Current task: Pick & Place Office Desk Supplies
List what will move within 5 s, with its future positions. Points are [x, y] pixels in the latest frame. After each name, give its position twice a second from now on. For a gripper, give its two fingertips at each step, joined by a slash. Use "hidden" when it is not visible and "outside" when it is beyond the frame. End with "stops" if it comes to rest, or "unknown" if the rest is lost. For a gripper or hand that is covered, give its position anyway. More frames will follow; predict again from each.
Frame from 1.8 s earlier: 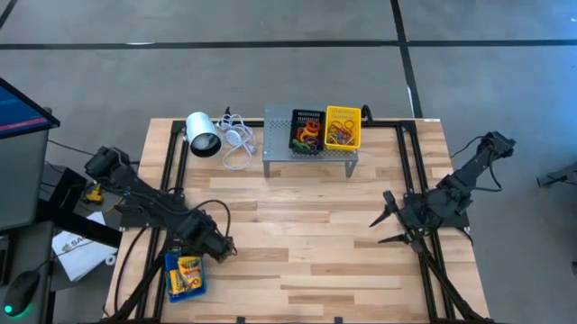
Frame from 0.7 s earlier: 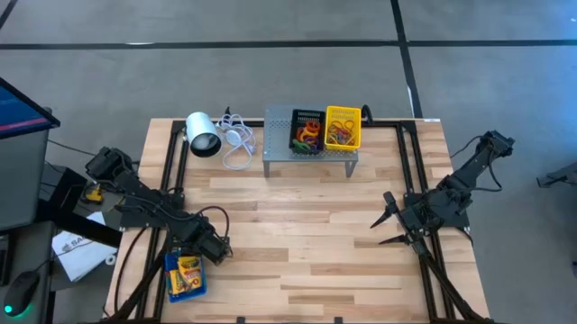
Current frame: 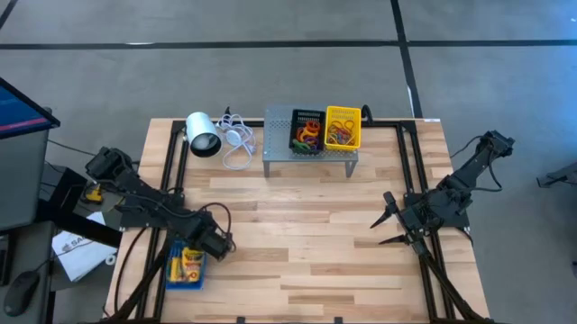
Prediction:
blue basket with crayon boxes: [186, 265] [201, 240] [222, 219] [223, 217] stops
robot's left gripper: [205, 247]/[206, 247] [221, 228]/[222, 228] [241, 206]/[242, 207] [244, 203]/[246, 203] [241, 204]/[250, 206] [245, 208]/[251, 213] [207, 226]/[208, 234] [211, 224]/[210, 232] [211, 229]/[210, 242] stops
robot's right gripper: [379, 244]/[371, 229] [379, 244]/[371, 229] [379, 244]/[371, 229] [379, 244]/[371, 229] [379, 244]/[371, 229] [379, 243]/[371, 229] [371, 233]/[366, 218] [360, 234]/[356, 220] stops

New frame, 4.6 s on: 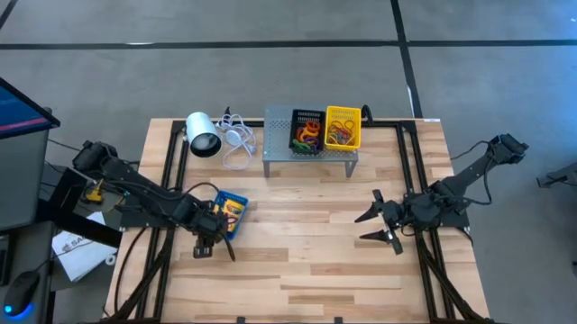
blue basket with crayon boxes: [225, 215] [224, 213] [223, 212] [222, 210] [221, 200] [217, 179] [226, 157] [237, 136] [255, 130] [265, 128] [267, 128]
robot's left gripper: [212, 231]/[212, 243] [214, 230]/[213, 243] [216, 229]/[216, 237] [217, 233]/[217, 233] [217, 224]/[217, 224] [214, 205]/[214, 205] [225, 179]/[225, 179] [236, 162]/[236, 162] [252, 152]/[252, 152] [261, 150]/[261, 150] [262, 150]/[262, 150]

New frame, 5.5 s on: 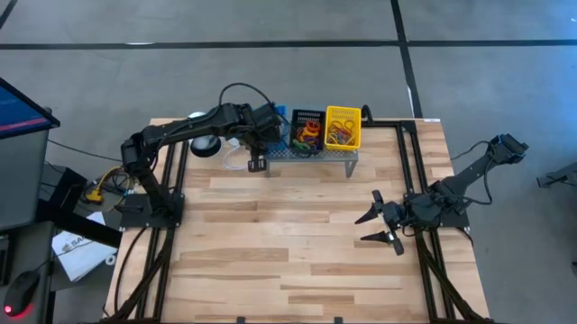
robot's left gripper: [265, 152]/[265, 152] [268, 153]/[268, 153] [269, 151]/[269, 151] [268, 154]/[268, 154] [268, 154]/[268, 154] [271, 152]/[271, 157] [269, 147]/[269, 154] [268, 141]/[268, 150] [243, 138]/[243, 147] [221, 169]/[219, 178] [225, 189]/[222, 198]
robot's right gripper: [360, 239]/[355, 224] [360, 239]/[355, 224] [360, 239]/[355, 224] [360, 239]/[355, 224] [360, 239]/[355, 224] [361, 241]/[356, 226] [361, 241]/[356, 226] [364, 237]/[358, 222] [398, 207]/[390, 192] [406, 210]/[396, 197] [391, 223]/[382, 210]

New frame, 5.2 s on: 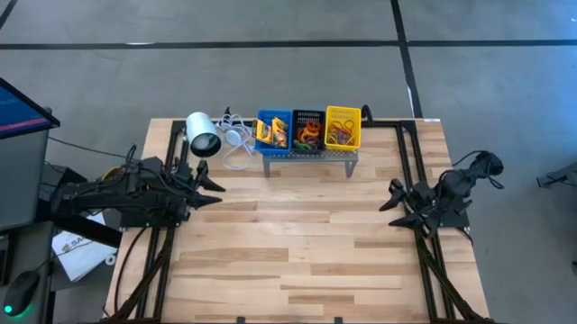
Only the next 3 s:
robot's right gripper: [389, 224]/[380, 211] [383, 233]/[374, 221] [381, 238]/[374, 229] stops

